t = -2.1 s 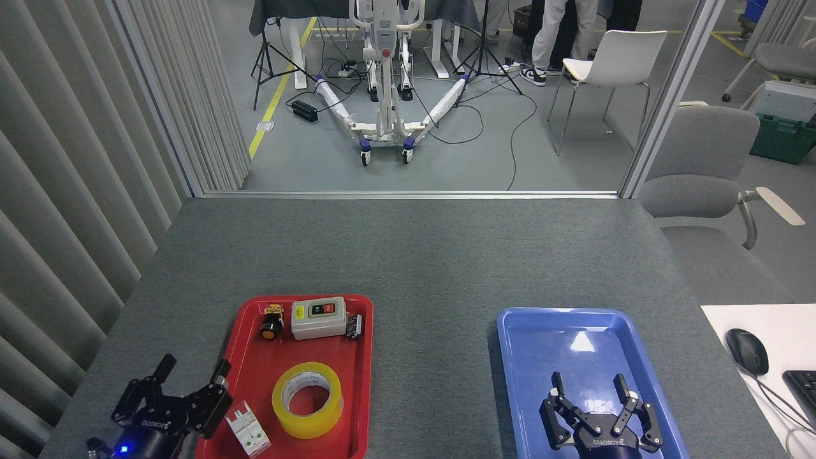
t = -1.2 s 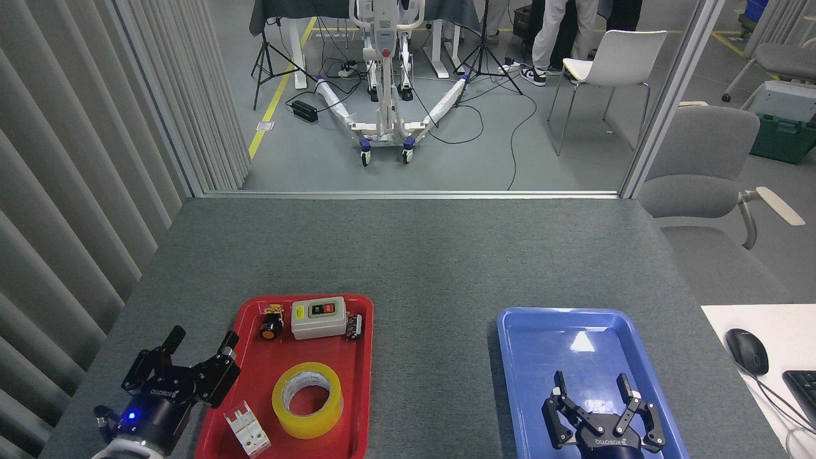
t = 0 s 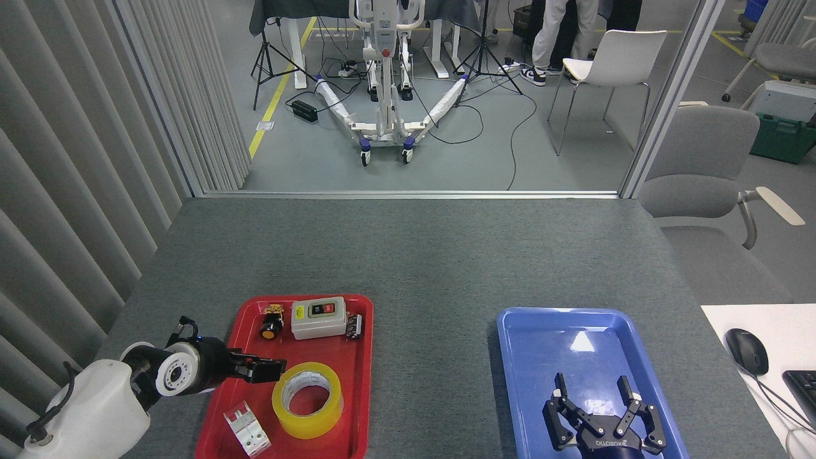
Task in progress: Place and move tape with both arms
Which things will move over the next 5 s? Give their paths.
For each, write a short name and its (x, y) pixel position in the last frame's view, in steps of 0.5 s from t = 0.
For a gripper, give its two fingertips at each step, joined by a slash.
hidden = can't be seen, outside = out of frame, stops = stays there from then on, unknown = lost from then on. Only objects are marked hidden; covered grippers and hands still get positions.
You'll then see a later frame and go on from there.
yellow tape roll: (307, 400) (307, 400) (307, 400) (311, 406) (333, 380) (385, 336) (435, 347) (463, 373) (480, 391) (483, 396) (487, 404)
robot's left gripper: (242, 355)/(283, 365) (250, 367)/(291, 379) (257, 377)/(295, 391) (276, 391)/(291, 400) (318, 382)/(318, 382) (374, 298)/(374, 298) (448, 339)/(448, 339) (466, 364)/(466, 364) (478, 376)/(478, 376) (484, 381)/(484, 381) (482, 382)/(491, 392)
robot's right gripper: (619, 376)/(561, 374) (620, 375)/(561, 373) (619, 375)/(561, 373) (619, 376)/(560, 374) (620, 375)/(561, 374) (611, 371)/(555, 381) (589, 379)/(543, 413) (579, 376)/(535, 412) (557, 410)/(517, 458) (492, 417)/outside (486, 421)/outside

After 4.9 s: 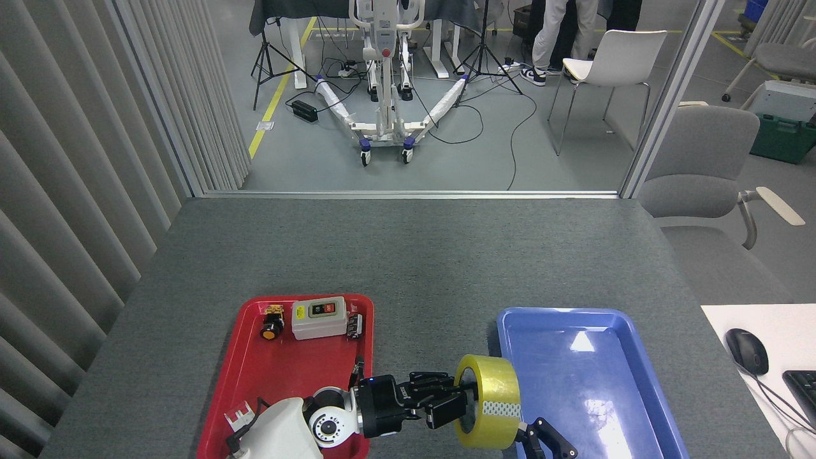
yellow tape roll: (487, 402) (488, 412) (486, 426) (517, 416) (574, 397) (609, 388) (621, 384) (614, 389) (604, 395) (592, 395) (589, 398)
robot's left gripper: (481, 379)/(491, 390) (479, 386)/(493, 402) (481, 387)/(496, 406) (446, 356)/(465, 374) (253, 309)/(296, 313) (206, 330)/(260, 337) (215, 334)/(264, 336) (208, 328)/(258, 331) (206, 320)/(255, 325) (206, 315)/(253, 319) (211, 314)/(259, 316)
robot's right gripper: (487, 421)/outside (489, 416)/outside (463, 433)/(455, 447) (480, 433)/(480, 433) (537, 405)/(537, 405) (584, 376)/(579, 377) (590, 384)/(584, 384) (582, 388)/(574, 388) (586, 393)/(561, 393) (603, 395)/(559, 392) (630, 330)/(579, 330)

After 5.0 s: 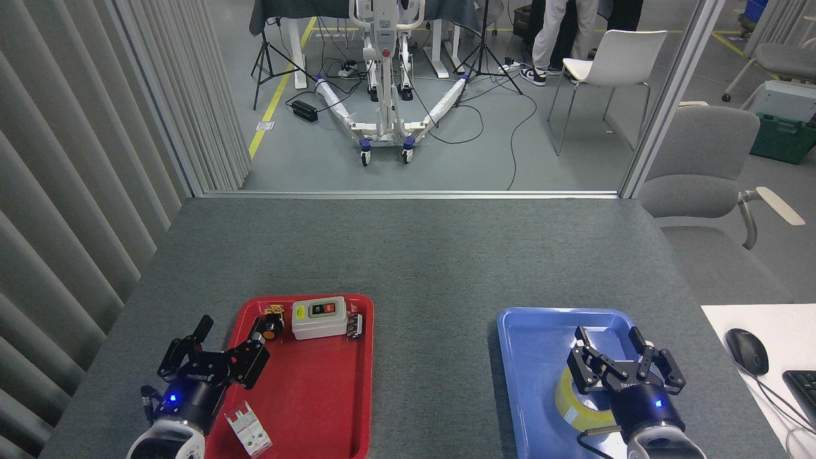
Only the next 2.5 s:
robot's left gripper: (211, 314)/(259, 316) (197, 319)/(249, 327) (189, 347)/(238, 353) (187, 342)/(236, 347) stops
robot's right gripper: (631, 330)/(579, 330) (641, 342)/(586, 342) (640, 353)/(585, 350) (634, 356)/(580, 351) (626, 358)/(570, 361) (624, 357)/(566, 361)

